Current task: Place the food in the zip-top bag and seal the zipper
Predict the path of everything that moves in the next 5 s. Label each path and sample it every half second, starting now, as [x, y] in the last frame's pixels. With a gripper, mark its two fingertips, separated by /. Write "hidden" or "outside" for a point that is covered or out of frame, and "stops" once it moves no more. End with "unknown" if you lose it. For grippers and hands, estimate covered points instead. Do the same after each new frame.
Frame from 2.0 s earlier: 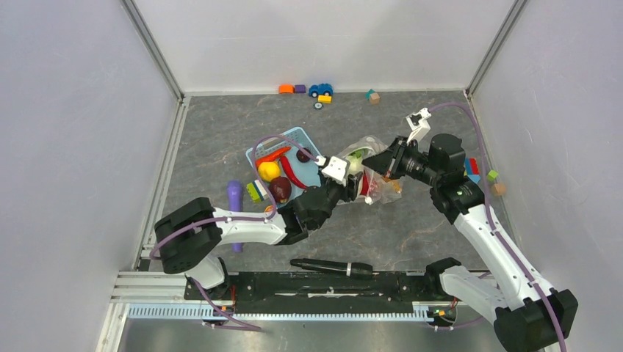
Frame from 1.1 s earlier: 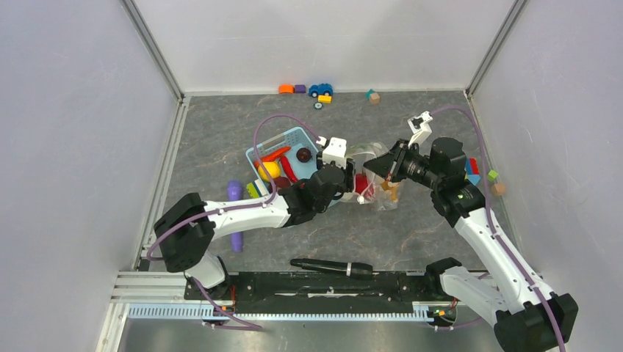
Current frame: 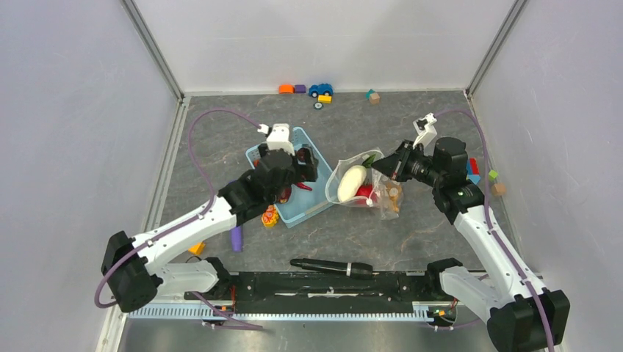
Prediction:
clear zip-top bag: [365, 183] [369, 185] [370, 185] [371, 183] [371, 183] [372, 183] [378, 182] [381, 180] [380, 176] [381, 179] [374, 180]
white toy radish: [353, 181] [357, 184] [358, 184] [359, 184] [359, 184] [361, 183] [366, 180] [369, 176] [370, 170] [369, 174] [362, 177]
yellow toy lemon: hidden hidden [272, 170] [272, 170] [273, 169] [286, 151] [334, 176] [368, 188] [373, 178] stops
bright red toy tomato: [366, 194] [370, 196] [370, 197] [371, 197] [371, 197] [372, 196] [380, 195] [383, 192] [381, 188] [383, 190] [375, 192]
tan lumpy toy food: [393, 197] [397, 195] [397, 195] [398, 195] [398, 194] [399, 193] [404, 193] [406, 192] [405, 191] [408, 193] [400, 193]
robot's left gripper: [288, 159]/[316, 160] [271, 176]/[298, 172] [262, 166]/[287, 161] [263, 170]/[286, 164] [267, 170]/[285, 166] [273, 159]/[292, 155] [341, 182]/[349, 196] [356, 181]/[367, 193] [356, 174]/[371, 182] [361, 171]/[377, 177] [359, 170]/[380, 176]
robot's right gripper: [372, 163]/[372, 163] [376, 167]/[376, 167] [379, 168]/[379, 168] [382, 168]/[382, 168] [384, 169]/[384, 169] [385, 169]/[385, 169] [387, 168]/[387, 168] [387, 166]/[387, 166] [383, 164]/[383, 164] [379, 166]/[379, 166] [377, 167]/[377, 167]

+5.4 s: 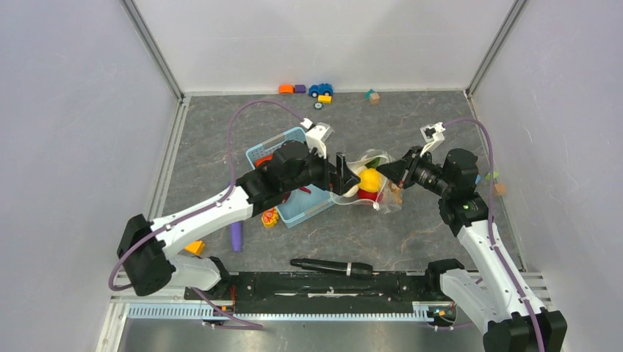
clear zip-top bag: [368, 181] [373, 186] [382, 178] [392, 172] [387, 172] [379, 166] stops
white toy radish: [356, 179] [356, 182] [364, 170] [378, 168] [373, 166] [366, 167] stops
yellow toy lemon: [370, 180] [371, 183] [385, 168] [391, 166] [390, 168] [383, 167] stops
dark red toy apple: [280, 189] hidden [280, 189] [280, 189] [280, 189] [280, 189] [280, 189] [280, 189] [281, 190] [290, 193] [299, 180]
bright red toy tomato: [368, 193] [371, 199] [375, 190] [381, 189] [378, 186] stops
tan lumpy toy food: [393, 193] [398, 199] [390, 185] [374, 177] [373, 172] [386, 162] stops
robot's left gripper: [337, 169]/[359, 179] [333, 185]/[340, 187] [349, 169]/[349, 169] [380, 146]/[380, 146] [363, 151]/[387, 163] [341, 153]/[366, 166] [298, 152]/[325, 157] [275, 169]/[302, 169] [271, 179]/[297, 181] [284, 185]/[302, 186] [289, 172]/[307, 172]
robot's right gripper: [377, 167]/[377, 167] [378, 167]/[378, 167] [411, 166]/[411, 166] [433, 174]/[433, 174] [411, 171]/[411, 171] [401, 167]/[401, 167] stops

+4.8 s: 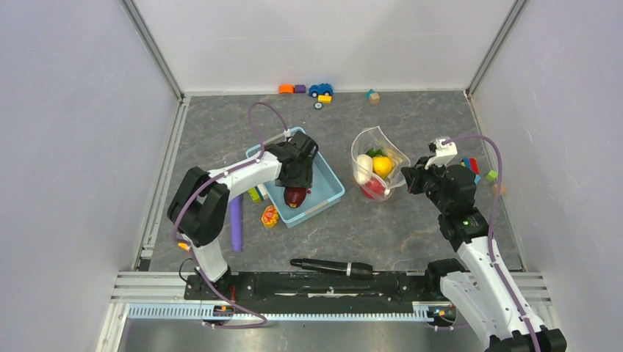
white toy radish: [365, 167] [366, 169] [365, 172] [362, 175] stops
dark red toy apple: [295, 194] [304, 166] [345, 160] [372, 160] [379, 163] [380, 165] [381, 167] stops
robot's left gripper: [288, 185]/[306, 186] [297, 151]/[315, 151] [344, 142]/[359, 152] [373, 144]/[388, 157] [376, 147]/[392, 159] [375, 146]/[391, 158] [374, 145]/[397, 162] [359, 143]/[383, 162] [304, 147]/[331, 153] [276, 159]/[301, 157] [282, 165]/[297, 162]

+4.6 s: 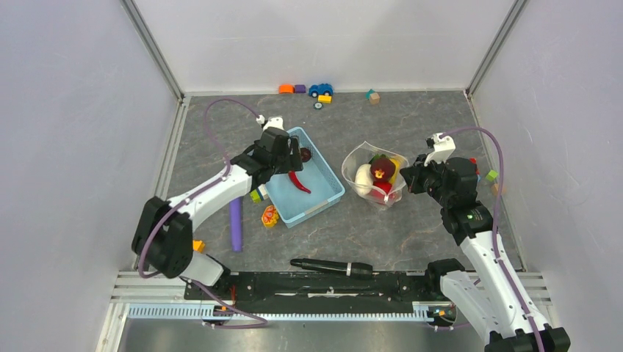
clear zip-top bag: [375, 175] [376, 175] [376, 175] [377, 176] [377, 177] [375, 180] [373, 183] [370, 187] stops
white toy radish: [364, 178] [365, 178] [365, 178] [366, 179] [366, 180] [364, 184] [363, 188] [362, 191] [363, 195] stops
dark red toy apple: [383, 169] [383, 170] [383, 170] [383, 170] [383, 171] [381, 173] [378, 175] [376, 178] [378, 182] [378, 183] hidden
red toy chili pepper: [295, 178] [295, 178] [294, 173] [293, 167] [297, 161] [325, 163] [353, 165] [372, 170] [365, 178] [358, 182] [360, 189]
bright red toy tomato: [382, 191] [383, 191] [383, 191] [383, 191] [383, 192] [382, 193] [381, 194] [380, 194] [384, 198] [386, 201] [389, 203]
robot's left gripper: [276, 163]/[299, 161] [282, 166]/[296, 164] [285, 168]/[291, 168] [284, 166]/[290, 165] [290, 140]/[297, 139] [354, 159]/[357, 166] [376, 159]/[377, 167] [385, 163]/[385, 170] [376, 171]/[376, 179] [370, 177]/[369, 184] [376, 191]/[374, 198]

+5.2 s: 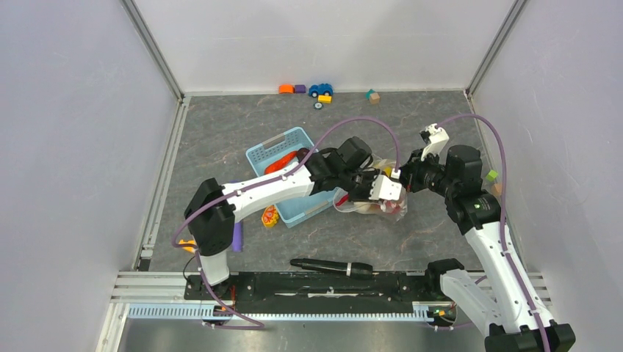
clear zip-top bag: [373, 191] [377, 191] [378, 191] [380, 191] [383, 192] stops
red toy chili pepper: [362, 193] [368, 195] [369, 196] [372, 197] [376, 198] [377, 202] stops
bright red toy tomato: [390, 203] [395, 205] [395, 205] [398, 204] [403, 202] stops
robot's left gripper: [378, 195]/[376, 202] [385, 195]/[382, 204] [387, 189]/[380, 211] [386, 184]/[378, 213] [379, 179]/[377, 211] [349, 136]/[370, 159] [288, 132]/[314, 132] [285, 153]/[304, 148] [291, 154]/[306, 149] [297, 155]/[308, 151] [300, 157]/[309, 154]

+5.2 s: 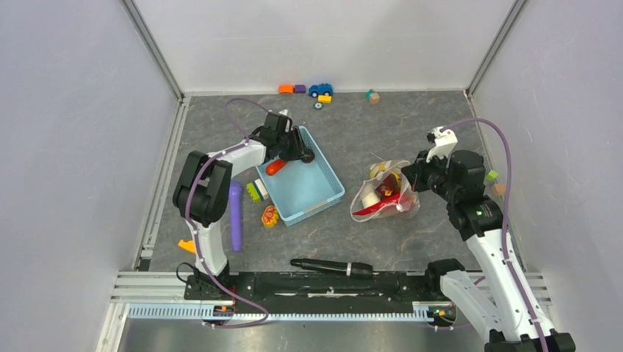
small dark purple toy fruit: [307, 156] [307, 156] [307, 157] [306, 155] [306, 150] [316, 150] [358, 178] [374, 195] stops
robot's left gripper: [301, 157]/[310, 154] [302, 154]/[304, 153] [296, 157]/[309, 152] [300, 158]/[312, 154] [301, 159]/[311, 155] [310, 150]/[321, 150] [358, 181]/[364, 192] [378, 196]/[384, 208] [372, 192]/[380, 203] [363, 194]/[377, 217] [353, 182]/[369, 196]

